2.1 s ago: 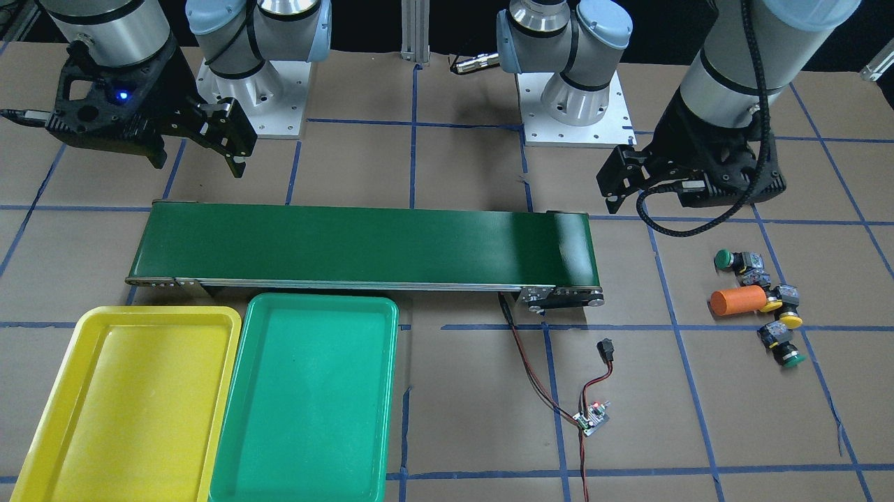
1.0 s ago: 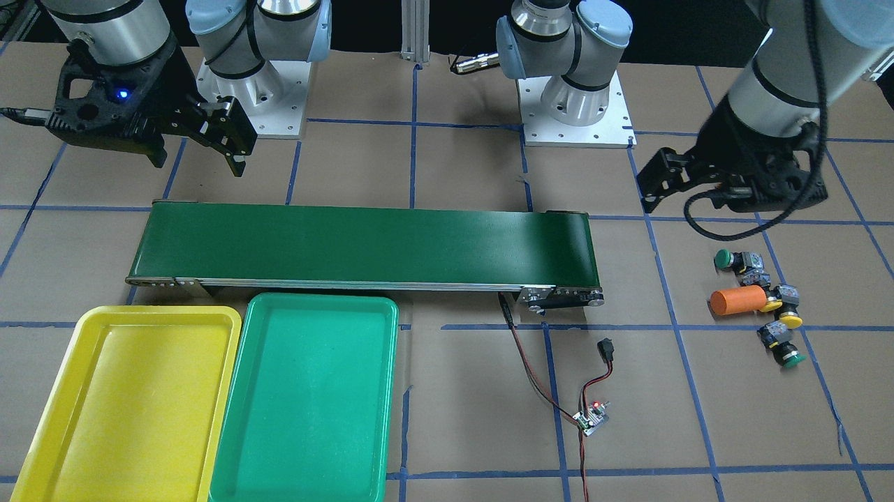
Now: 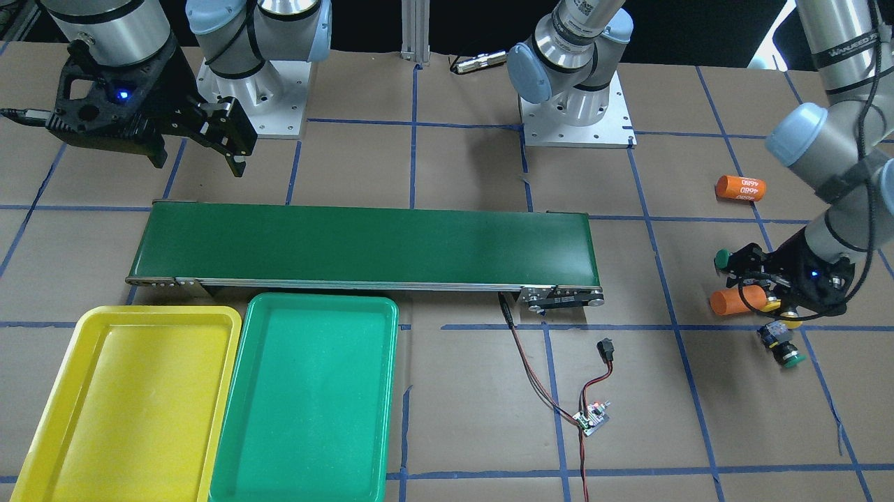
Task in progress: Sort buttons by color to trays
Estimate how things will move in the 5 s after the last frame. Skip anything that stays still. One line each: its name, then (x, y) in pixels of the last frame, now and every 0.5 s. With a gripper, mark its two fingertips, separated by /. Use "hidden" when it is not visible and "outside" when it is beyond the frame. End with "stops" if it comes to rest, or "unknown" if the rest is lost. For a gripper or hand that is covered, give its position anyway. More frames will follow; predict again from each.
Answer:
plain orange cylinder: (738, 300) (735, 300) (731, 299) (696, 286) (661, 273) (615, 260) (562, 248) (537, 241) (525, 236) (514, 233) (507, 235)
robot's left gripper: (779, 303)/(730, 284) (755, 313)/(710, 287) (753, 311)/(711, 285) (738, 301)/(716, 288) (699, 286)/(675, 270) (607, 257)/(587, 237) (566, 249)/(545, 230) (604, 244)/(561, 214) (739, 221)/(692, 205) (783, 205)/(744, 200) (772, 204)/(733, 200)

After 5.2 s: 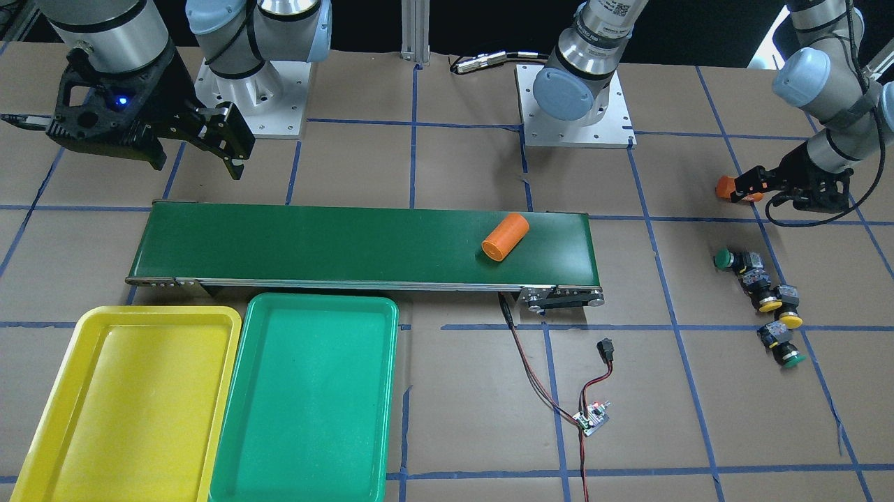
plain orange cylinder: (504, 236) (496, 236) (487, 236) (479, 236) (469, 236) (459, 236) (449, 235) (440, 235) (431, 234) (421, 234) (412, 235)
orange cylinder with white numbers: (740, 188) (739, 188) (738, 187) (738, 186) (739, 190) (739, 206) (691, 225) (606, 235) (525, 244) (516, 241) (507, 241)
robot's left gripper: (769, 204)/(731, 200) (765, 199)/(729, 194) (756, 199)/(721, 193) (747, 195)/(714, 188) (748, 194)/(716, 183) (754, 220)/(715, 209) (726, 250)/(681, 245) (603, 260)/(556, 262) (551, 253)/(504, 244) (537, 245)/(493, 235) (551, 244)/(503, 234)

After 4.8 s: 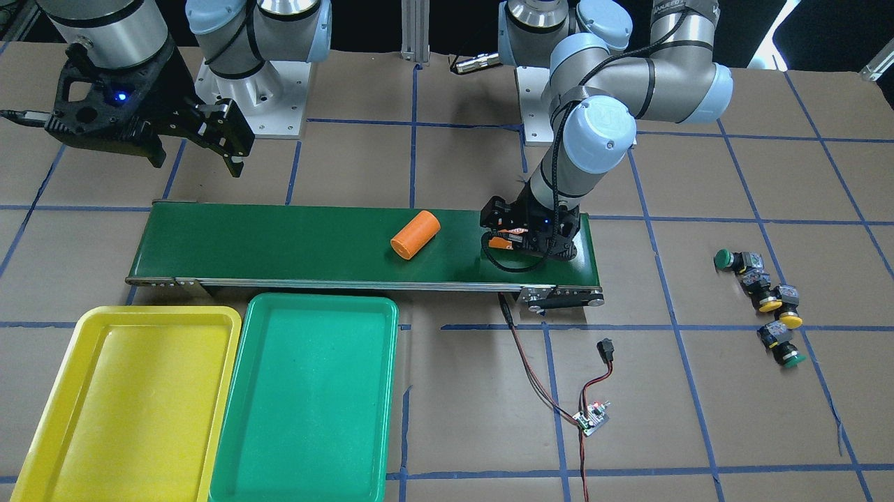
plain orange cylinder: (415, 234) (407, 236) (399, 237) (390, 238) (381, 238) (372, 238) (362, 238) (352, 237) (342, 237) (332, 237) (321, 237)
orange cylinder with white numbers: (511, 240) (502, 242) (492, 244) (483, 244) (473, 244) (463, 244) (453, 244) (443, 243) (433, 242) (423, 241) (413, 240)
green push button: (739, 261) (739, 261) (739, 261) (739, 261) (739, 261) (739, 261) (739, 261) (736, 259) (702, 251) (648, 240) (594, 229)
robot's left gripper: (538, 244)/(492, 234) (609, 250)/(561, 241) (737, 255)/(694, 251) (769, 254)/(730, 249) (767, 257)/(729, 252) (756, 263)/(720, 255) (760, 264)/(723, 254) (757, 266)/(720, 256) (745, 268)/(714, 259) (733, 251)/(699, 245) (637, 229)/(601, 236)

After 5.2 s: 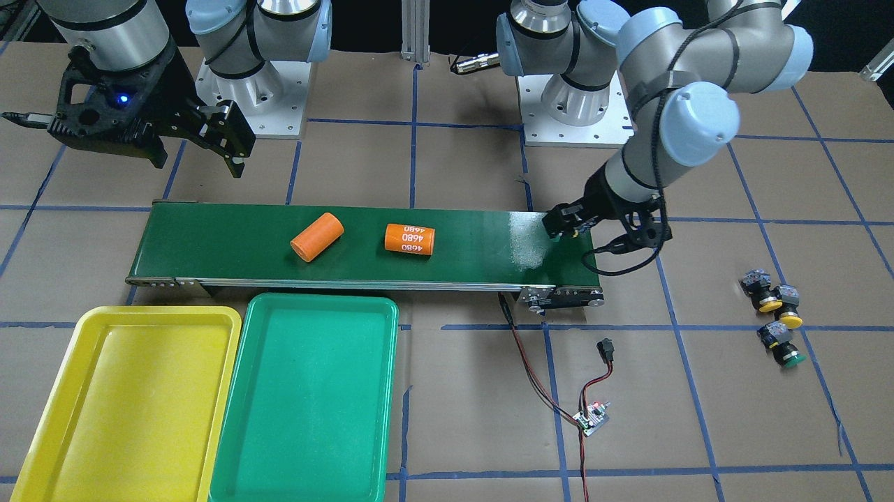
plain orange cylinder: (317, 237) (304, 236) (293, 236) (283, 236) (272, 236) (261, 236) (250, 235) (239, 235) (228, 234) (217, 234) (205, 234)
orange cylinder with white numbers: (409, 240) (398, 239) (387, 238) (376, 238) (366, 238) (355, 238) (344, 238) (334, 238) (323, 237) (312, 237) (301, 237)
green push button: (571, 224) (514, 227) (499, 231) (488, 236) (477, 240) (467, 239) (457, 238) (447, 238) (436, 238) (425, 238) (415, 238)
yellow push button: (761, 291) (761, 291) (761, 291) (761, 291) (761, 291) (761, 291) (757, 289) (739, 280) (686, 263) (580, 242) (533, 251)
robot's left gripper: (588, 222)/(552, 233) (528, 227)/(491, 233) (523, 237)/(477, 232) (596, 250)/(548, 248) (732, 260)/(692, 262) (776, 265)/(739, 267) (772, 281)/(739, 282) (755, 277)/(742, 277) (684, 248)/(669, 248) (573, 225)/(555, 224) (542, 242)/(524, 242)

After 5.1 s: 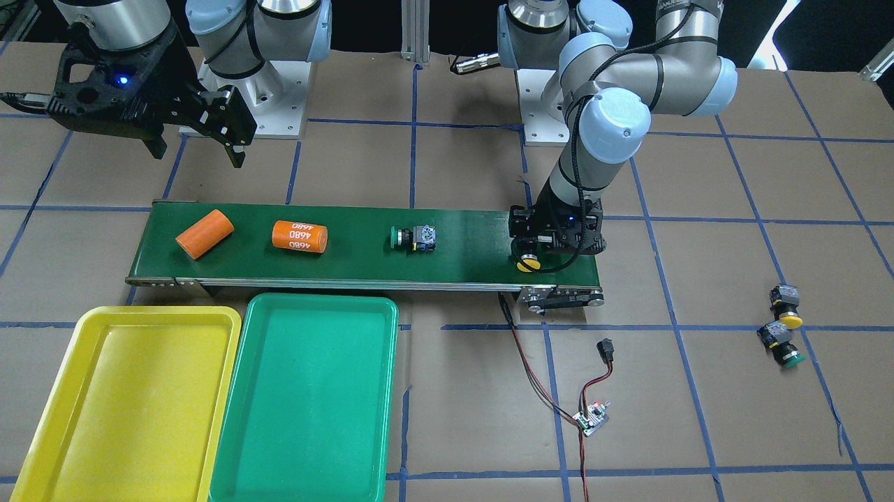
plain orange cylinder: (204, 234) (194, 234) (184, 234) (174, 234) (164, 233) (153, 233) (138, 232) (107, 236) (55, 247) hidden hidden
orange cylinder with white numbers: (299, 237) (289, 236) (279, 236) (268, 236) (257, 236) (247, 235) (236, 234) (226, 234) (215, 234) (204, 234) (194, 233)
green push button: (413, 238) (403, 238) (393, 238) (383, 238) (373, 237) (362, 237) (351, 237) (341, 237) (332, 236) (322, 236) (311, 236)
yellow push button: (527, 252) (520, 250) (513, 249) (503, 248) (493, 248) (483, 248) (472, 248) (463, 248) (453, 247) (443, 247) (433, 247)
yellow push button: (786, 305) (786, 305) (786, 305) (786, 305) (786, 305) (786, 305) (718, 288) (641, 274) (577, 268) (542, 263) (535, 259)
robot's left gripper: (548, 244)/(523, 243) (638, 255)/(590, 255) (752, 265)/(707, 261) (816, 283)/(770, 277) (798, 292)/(758, 285) (786, 292)/(766, 289) (740, 269)/(720, 266) (613, 254)/(592, 253) (557, 247)/(537, 245) (552, 239)/(531, 238) (570, 238)/(527, 238)
robot's right gripper: (238, 162)/(165, 154) (237, 155)/(164, 147) (242, 155)/(168, 148) (270, 165)/(203, 160) (278, 171)/(215, 166) (280, 165)/(221, 161) (288, 166)/(231, 172) (288, 169)/(234, 188) (288, 184)/(243, 212) (291, 186)/(257, 221) (283, 193)/(264, 232)

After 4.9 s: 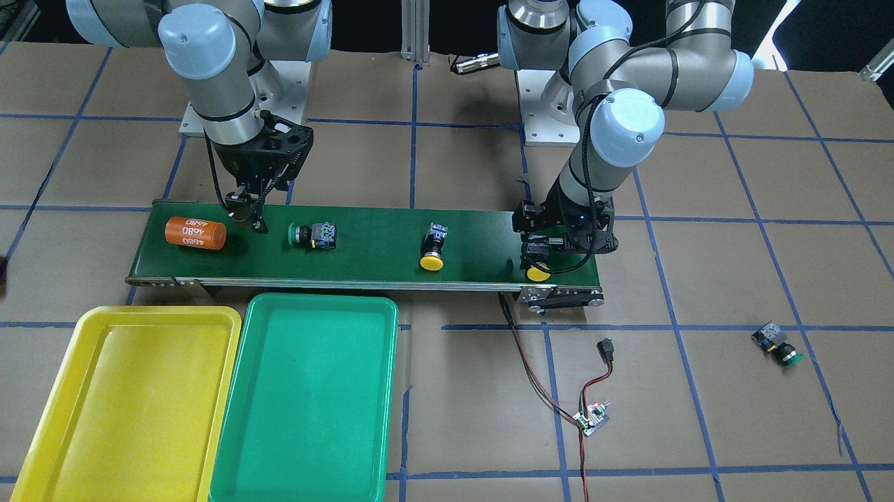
orange cylinder with white numbers: (196, 233) (184, 232) (172, 231) (161, 231) (149, 232) (127, 234) (105, 237) (92, 238) stops
green push button: (313, 236) (302, 236) (291, 236) (281, 235) (272, 238) (267, 261) (262, 285) (265, 313) (278, 348) (281, 356) (281, 356)
yellow push button: (434, 247) (423, 247) (413, 247) (402, 246) (392, 245) (381, 245) (371, 245) (360, 245) (349, 245) (338, 245) (326, 244)
yellow push button: (536, 259) (526, 259) (516, 258) (505, 257) (494, 257) (484, 257) (474, 257) (464, 256) (453, 255) (442, 255) (431, 255)
green push button: (778, 344) (778, 344) (778, 344) (780, 344) (769, 339) (698, 312) (627, 286) (572, 266) (541, 255) (525, 252) (513, 251)
robot's left gripper: (566, 237)/(526, 237) (656, 260)/(606, 256) (771, 302)/(724, 296) (789, 326)/(745, 323) (785, 337)/(752, 336) (753, 318)/(729, 316) (666, 279)/(640, 277) (561, 252)/(536, 247) (550, 243)/(519, 236) (622, 234)/(566, 224) (709, 178)/(642, 169)
robot's right gripper: (284, 192)/(264, 231) (272, 201)/(253, 241) (270, 207)/(254, 248) (271, 213)/(256, 255) (270, 219)/(257, 258) (267, 235)/(261, 252) (255, 261)/(248, 277) (260, 318)/(253, 336) (267, 333)/(258, 359) (263, 314)/(244, 365) (259, 273)/(228, 320)

